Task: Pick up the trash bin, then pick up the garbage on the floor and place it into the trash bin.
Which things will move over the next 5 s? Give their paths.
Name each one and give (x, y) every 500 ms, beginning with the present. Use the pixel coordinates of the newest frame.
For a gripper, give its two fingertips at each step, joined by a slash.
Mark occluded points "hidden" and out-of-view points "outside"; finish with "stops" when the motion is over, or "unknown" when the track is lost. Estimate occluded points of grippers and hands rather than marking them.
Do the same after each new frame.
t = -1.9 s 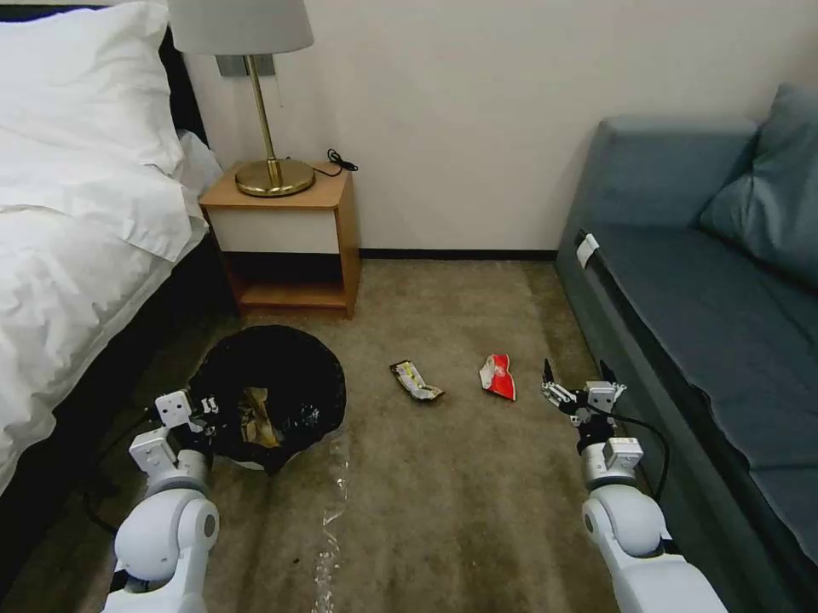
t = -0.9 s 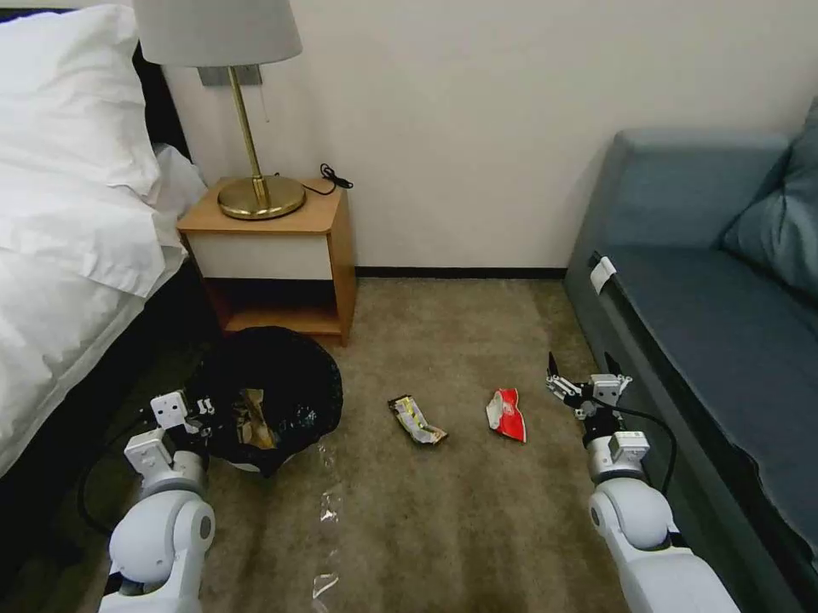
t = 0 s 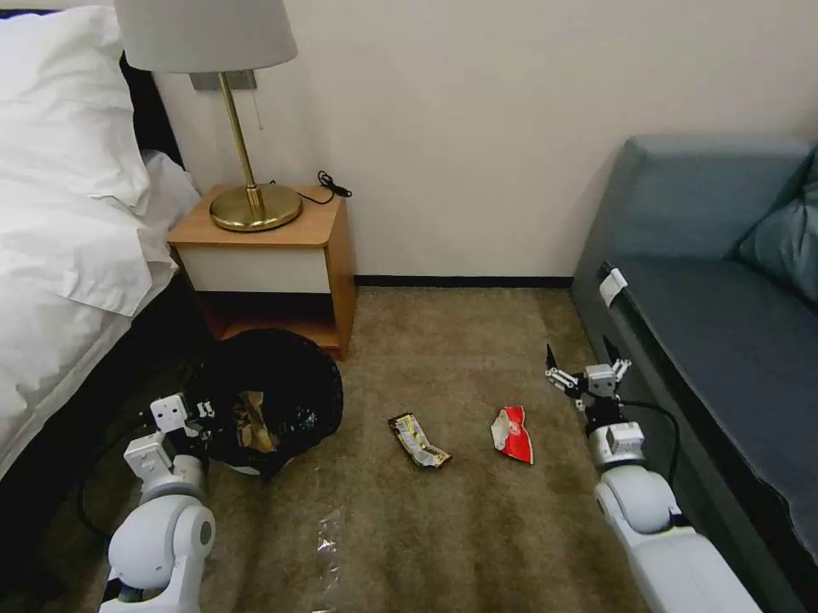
red and white wrapper: (513, 434) (513, 434) (513, 434) (513, 434) (513, 434) (513, 434) (513, 434) (513, 434) (513, 434) (513, 432) (503, 409)
robot's left gripper: (200, 394)/(203, 393) (205, 393)/(208, 392) (219, 385)/(222, 385) (213, 388)/(215, 387) (205, 388)/(208, 388) (213, 385)/(216, 384) stops
robot's right gripper: (601, 336)/(547, 345) (529, 338)/(488, 341) (523, 349)/(483, 352) (495, 338)/(457, 342) (502, 359)/(465, 366) (519, 387)/(483, 396) (524, 396)/(488, 405) (531, 404)/(495, 413) (523, 415)/(493, 423) (515, 416)/(504, 418) (506, 403)/(506, 403)

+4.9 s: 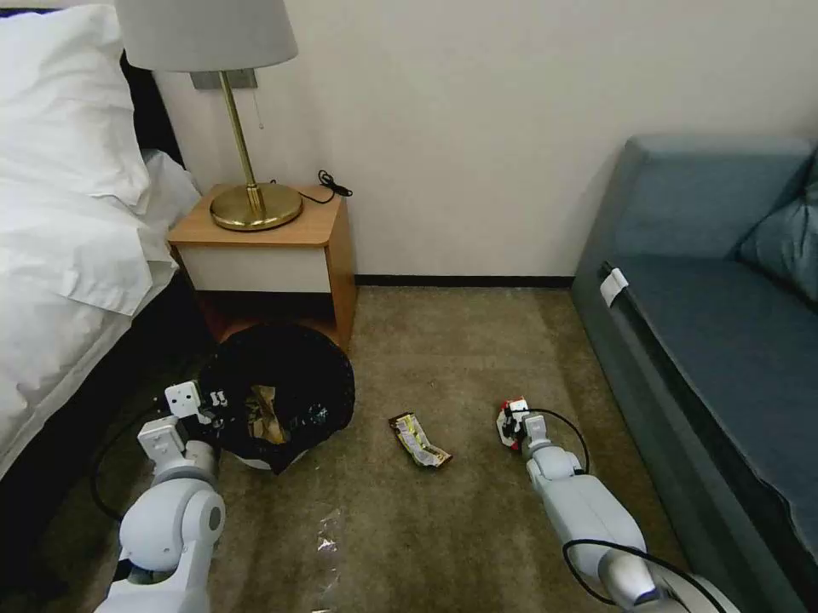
red and white wrapper: (514, 425) (461, 344) (377, 291) (318, 307) (302, 338) (295, 370) (289, 396) (283, 393) (284, 392) (294, 389) (297, 389)
robot's left gripper: (213, 384)/(216, 383) (219, 386)/(222, 385) (225, 382)/(228, 381) (229, 379)/(232, 378) (236, 377)/(239, 376) (237, 377)/(240, 376) (227, 380)/(229, 379) (211, 377)/(214, 376) (219, 378)/(222, 377) (225, 380)/(228, 379) (226, 385)/(228, 384)
robot's right gripper: (509, 411)/(509, 411) (455, 322)/(454, 322) (369, 269)/(369, 269) (307, 291)/(307, 291) (290, 316)/(290, 316) (298, 335)/(289, 338) (329, 305)/(290, 318) (415, 327)/(373, 337) (408, 398)/(371, 417) (412, 425)/(378, 447) (430, 431)/(399, 453)

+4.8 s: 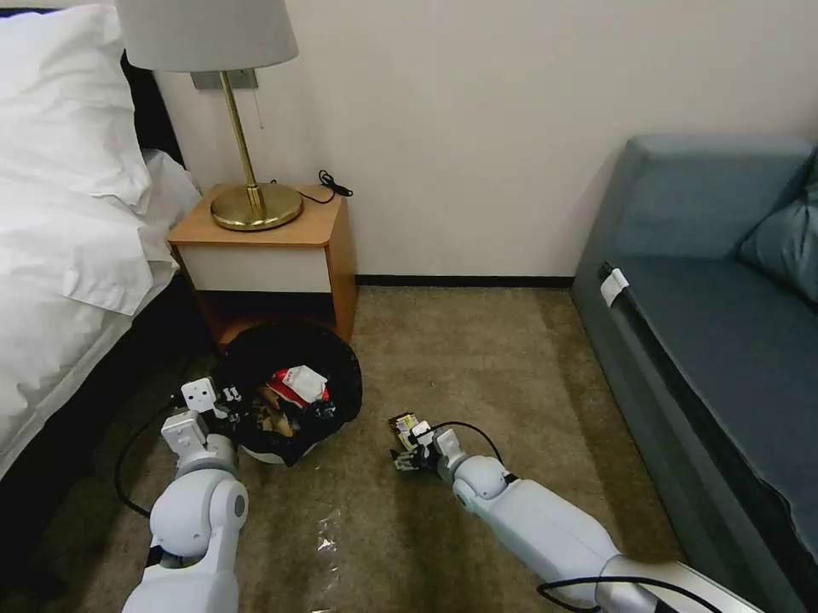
trash bin with black liner: (286, 392) (280, 398) (274, 404) (276, 402) (283, 397) (293, 390) (298, 388) (300, 387) (310, 384) stops
red and white wrapper: (299, 387) (293, 392) (286, 397) (289, 395) (295, 391) (303, 384) (308, 384) (311, 384) (319, 382) stops
yellow and silver wrapper: (419, 441) (418, 439) (417, 438) (421, 432) (426, 395) (431, 337) (380, 269) (316, 289) (289, 318) (299, 369) (314, 388)
robot's left gripper: (224, 381)/(227, 380) (220, 392)/(223, 391) (211, 393)/(214, 392) (211, 391)/(214, 390) (219, 385)/(221, 384) (231, 378)/(233, 377) (237, 376)/(240, 375) (240, 376)/(243, 375) (252, 372)/(254, 371) stops
robot's right gripper: (424, 429)/(392, 451) (438, 430)/(408, 451) (436, 429)/(413, 447) (429, 428)/(421, 434) (428, 424)/(427, 424) (428, 334)/(428, 334) (375, 278)/(374, 278) (310, 303)/(310, 304) (280, 332)/(279, 333) (293, 334)/(280, 339) (327, 295)/(282, 309)

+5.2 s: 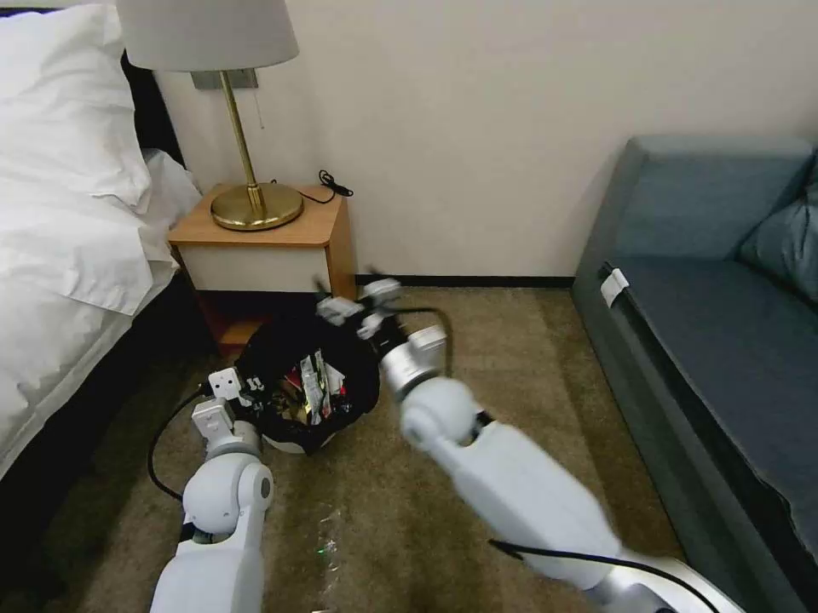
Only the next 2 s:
trash bin with black liner: (305, 384) (306, 384) (307, 387) (304, 396) (299, 401)
red and white wrapper: (317, 382) (319, 383) (321, 386) (318, 393) (312, 398)
robot's left gripper: (247, 372)/(249, 371) (247, 366)/(250, 365) (252, 383)/(254, 382) (248, 391)/(256, 386) (226, 375)/(258, 357)
robot's right gripper: (382, 263)/(330, 272) (536, 284)/(487, 280) (572, 305)/(521, 300) (570, 314)/(520, 308) (586, 319)/(534, 313)

